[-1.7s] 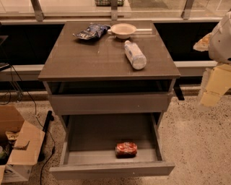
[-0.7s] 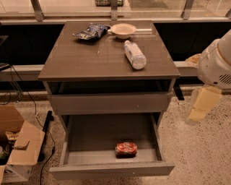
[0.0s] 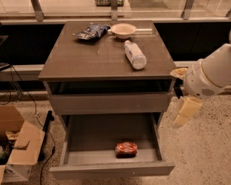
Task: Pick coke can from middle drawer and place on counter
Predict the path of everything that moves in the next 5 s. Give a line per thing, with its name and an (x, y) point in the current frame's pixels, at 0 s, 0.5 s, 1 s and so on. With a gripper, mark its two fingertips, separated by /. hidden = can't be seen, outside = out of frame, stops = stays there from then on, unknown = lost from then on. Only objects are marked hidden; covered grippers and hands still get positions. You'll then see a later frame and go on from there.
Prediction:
robot gripper with yellow fingers: (175, 126)/(171, 73) (173, 126)/(170, 75) (164, 131)/(165, 83) (152, 138)/(157, 95) (144, 142)/(149, 104) (139, 145)/(144, 111) (134, 147)/(140, 114) (128, 151)/(135, 121) (125, 154)/(132, 126) (123, 155)/(131, 130) (123, 154)/(130, 135)

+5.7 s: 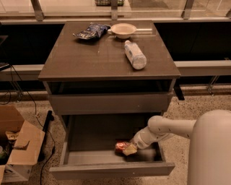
red coke can: (126, 147) (125, 145) (127, 136) (129, 125) (136, 106) (141, 76) (135, 59) (127, 55) (114, 52) (100, 52) (97, 54)
robot gripper with yellow fingers: (125, 153)/(129, 142) (124, 150)/(128, 139) (125, 142)/(130, 130) (129, 131)/(134, 118) (137, 115)/(139, 96) (142, 86)/(143, 64) (136, 69)/(137, 46) (128, 65)/(128, 43) (115, 62)/(115, 43) (102, 61)/(102, 44) (99, 61)/(99, 45)

